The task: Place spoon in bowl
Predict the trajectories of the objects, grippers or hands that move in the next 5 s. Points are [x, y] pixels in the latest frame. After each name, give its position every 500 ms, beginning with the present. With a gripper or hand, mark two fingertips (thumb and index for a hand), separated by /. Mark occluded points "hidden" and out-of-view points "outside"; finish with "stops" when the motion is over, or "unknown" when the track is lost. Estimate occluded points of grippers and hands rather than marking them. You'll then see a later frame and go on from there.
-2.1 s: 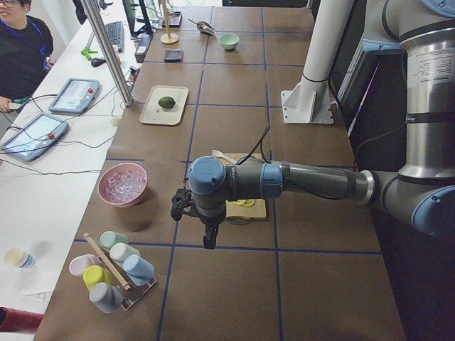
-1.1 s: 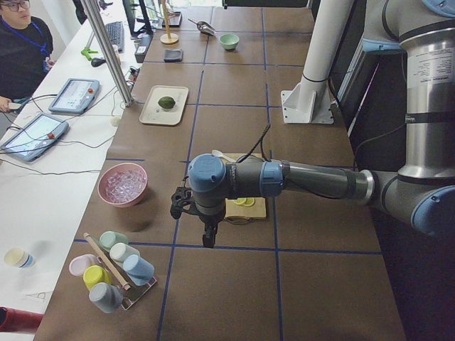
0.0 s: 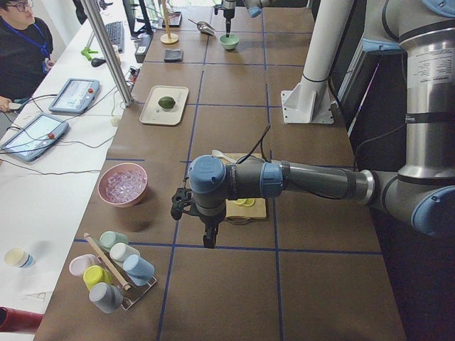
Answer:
green bowl: [229, 42] [230, 42] [230, 42] [224, 47] [216, 59] [219, 76] [222, 93] [223, 101] stops
robot's left gripper: [212, 243]/[217, 217] [212, 243]/[217, 216] [212, 243]/[217, 216] [212, 242]/[217, 216] [212, 242]/[217, 216] [212, 242]/[217, 216] [213, 242]/[218, 216] [213, 242]/[218, 216] [212, 241]/[217, 215] [201, 231]/[208, 206] [189, 224]/[200, 200]
robot's right gripper: [228, 39]/[227, 33] [230, 40]/[230, 36] [230, 38]/[230, 38] [225, 39]/[225, 38] [219, 54]/[220, 54] [223, 75]/[224, 74] [228, 92]/[228, 91] [229, 95]/[229, 94] [221, 85]/[225, 80] [211, 51]/[212, 44] [214, 21]/[211, 15]

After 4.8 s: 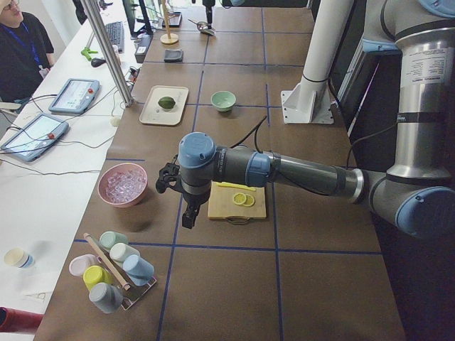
hand on the left: outside outside [26, 64]/[31, 70] [21, 82]/[25, 89] [16, 104]/[16, 112] stops
robot's left gripper: [192, 225]/[202, 201] [188, 222]/[198, 198] [186, 198]/[199, 178] [204, 167]/[216, 152] [214, 163]/[225, 151] [221, 165]/[231, 153] [224, 165]/[234, 152] [224, 165]/[234, 153] [224, 166]/[234, 154] [227, 164]/[231, 159] [228, 162]/[230, 160]
robot's right gripper: [210, 32]/[209, 25] [222, 12]/[218, 6] [234, 3]/outside stops

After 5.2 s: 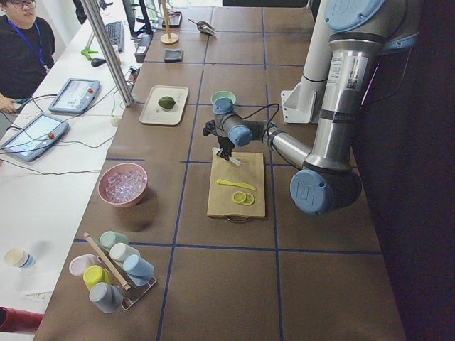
white spoon: [226, 156] [222, 143] [221, 127] [222, 112] [225, 100] [227, 98] [229, 102] [229, 102] hidden hidden [229, 102]
hand on the left: [16, 104]/[16, 112] [16, 104]/[16, 112] [16, 104]/[16, 112] [16, 104]/[16, 112] [16, 104]/[16, 112] [16, 104]/[16, 112] [16, 104]/[16, 112] [16, 104]/[16, 112] [16, 104]/[16, 112] [42, 76]/[45, 82] [69, 49]/[74, 53]
robot's left gripper: [228, 160]/[230, 158] [224, 148]/[225, 145] [221, 133]/[223, 130] [222, 116]/[223, 113] [227, 101]/[228, 99] [230, 100]/[231, 98] [229, 102]/[233, 94] [220, 109]/[226, 98] [197, 135]/[206, 122] [184, 168]/[192, 150] [192, 204]/[199, 184]

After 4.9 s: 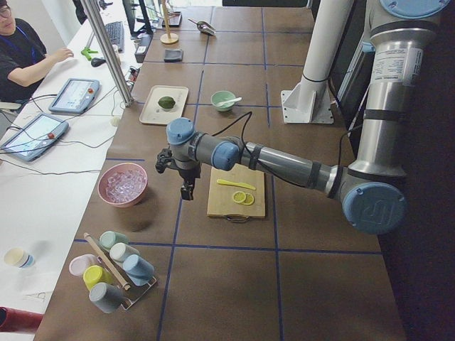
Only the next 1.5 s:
hand on the left: [68, 49]/[73, 53] [72, 50]/[78, 54] [77, 51]/[82, 55] [81, 52]/[87, 56]
robot's left gripper: [191, 199]/[198, 179] [190, 226]/[197, 203] [196, 238]/[201, 213] [194, 242]/[200, 216]

